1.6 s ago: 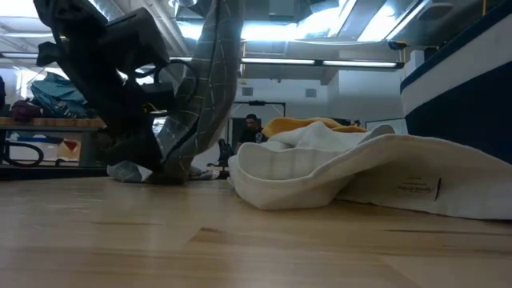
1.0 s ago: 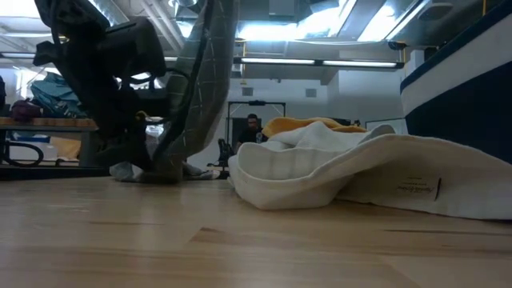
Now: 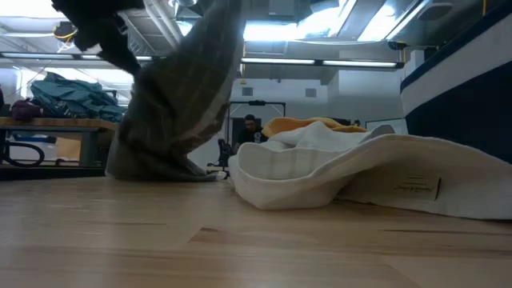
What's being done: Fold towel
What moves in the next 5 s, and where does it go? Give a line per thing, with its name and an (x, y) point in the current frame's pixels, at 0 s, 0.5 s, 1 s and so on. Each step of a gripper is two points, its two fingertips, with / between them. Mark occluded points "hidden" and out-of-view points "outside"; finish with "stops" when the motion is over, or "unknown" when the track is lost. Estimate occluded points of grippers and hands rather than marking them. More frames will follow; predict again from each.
gray checked towel: (178, 102) (174, 105) (171, 107) (174, 103) (186, 89) (198, 76) (184, 60) (205, 60) (206, 62) (183, 65) (185, 68)
robot's left gripper: (145, 76)/(145, 76) (119, 97)/(119, 97) (118, 118)/(117, 118) (119, 112)/(119, 112) (139, 48)/(139, 48) outside outside outside outside outside outside

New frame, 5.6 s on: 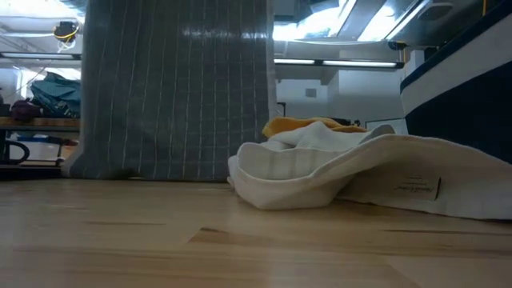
gray checked towel: (178, 70) (182, 77) (183, 83) (178, 85) (167, 87) (156, 89) (156, 85) (156, 89) (156, 91) (156, 95) (158, 99)
robot's left gripper: outside outside outside outside outside outside outside outside outside outside (24, 11)/(24, 11)

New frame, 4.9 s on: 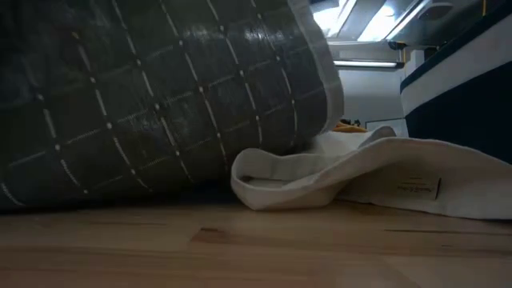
gray checked towel: (156, 96) (168, 109) (177, 120) (178, 127) (176, 127) (179, 124) (178, 129) (176, 136) (173, 143) (166, 152) (160, 158)
robot's left gripper: (7, 8)/(7, 8) (95, 24)/(95, 24) (130, 49)/(130, 49) (137, 53)/(137, 53) (128, 52)/(128, 52) (116, 47)/(116, 47) (114, 49)/(114, 49) (108, 64)/(108, 64) (98, 84)/(98, 84) (88, 95)/(88, 95) (83, 93)/(83, 93)
robot's right gripper: outside outside (266, 29)/(266, 29) (261, 40)/(261, 40) (265, 42)/(265, 42) (268, 42)/(268, 42) (264, 68)/(264, 68) (274, 81)/(274, 81) (273, 78)/(273, 78) (275, 84)/(275, 84) (277, 90)/(277, 90)

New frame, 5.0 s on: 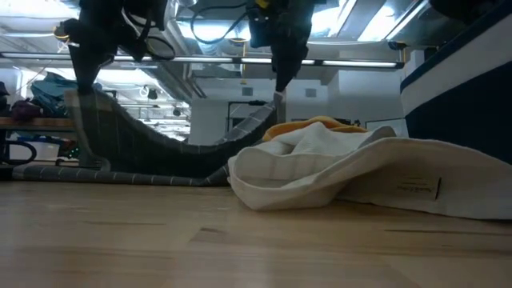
gray checked towel: (160, 158) (143, 162) (143, 170) (144, 172) (144, 172) (159, 172) (183, 173) stops
white towel: (369, 173) (369, 173) (369, 173) (369, 173) (371, 175) (364, 171) (358, 169) stops
orange towel: (312, 136) (312, 136) (312, 136) (312, 136) (318, 140) (354, 151) (370, 151) hidden (358, 147) stops
robot's left gripper: (83, 93)/(83, 93) (81, 92)/(81, 92) (89, 92)/(89, 94) (110, 96)/(111, 97) (110, 96)/(111, 97) (110, 96)/(111, 97) (110, 96)/(111, 97) (111, 95)/(113, 97) (114, 95)/(114, 97) (122, 96)/(124, 98) (121, 116)/(125, 119)
robot's right gripper: (277, 90)/(277, 90) (275, 87)/(275, 90) (280, 78)/(280, 87) (301, 80)/(299, 85) (328, 158)/(328, 158) (356, 175)/(356, 175) (382, 166)/(382, 166) (379, 149)/(379, 149) (357, 123)/(357, 123) (288, 131)/(288, 131) (282, 164)/(282, 164)

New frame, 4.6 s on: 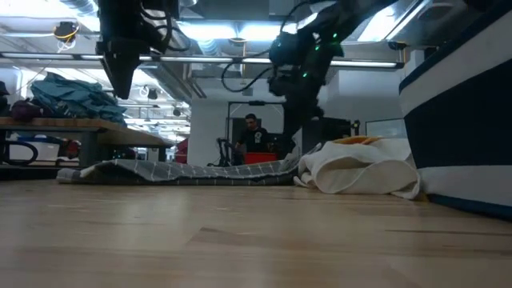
robot's left gripper: (122, 97)/(125, 99) (116, 123)/(121, 126) (107, 145)/(117, 148) (107, 142)/(119, 144) (105, 150)/(117, 153) (96, 160)/(108, 163) (105, 163)/(117, 166) (104, 167)/(116, 169) (100, 169)/(112, 171) (100, 170)/(112, 172) (111, 171)/(112, 172)
robot's right gripper: (281, 139)/(282, 139) (283, 169)/(283, 169) (283, 181)/(283, 181) (284, 183)/(285, 183) stops

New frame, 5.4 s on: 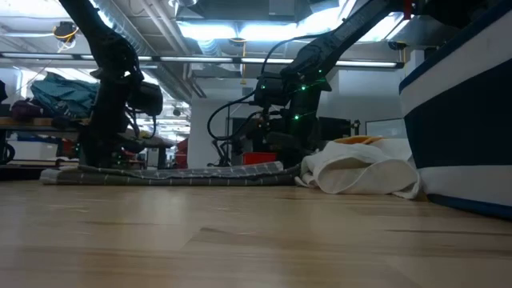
gray checked towel: (178, 174) (178, 174) (175, 175) (173, 175) (171, 175) (171, 175) (171, 175) (166, 176) (156, 178) stops
robot's left gripper: (92, 167)/(92, 167) (87, 165)/(92, 168) (88, 160)/(97, 163) (106, 143)/(110, 144) (85, 144)/(86, 144) (74, 151)/(75, 151) (65, 166)/(66, 166) (57, 188)/(57, 188) (46, 172)/(46, 172) (132, 166)/(132, 166) (81, 186)/(81, 186)
robot's right gripper: (286, 187)/(286, 187) (285, 186)/(285, 186) (283, 186)/(284, 186) (273, 184)/(279, 184) (256, 168)/(262, 170) (238, 155)/(246, 158) (234, 154)/(243, 157) (225, 152)/(234, 156) (221, 150)/(229, 155) (211, 145)/(220, 151) (239, 163)/(248, 162)

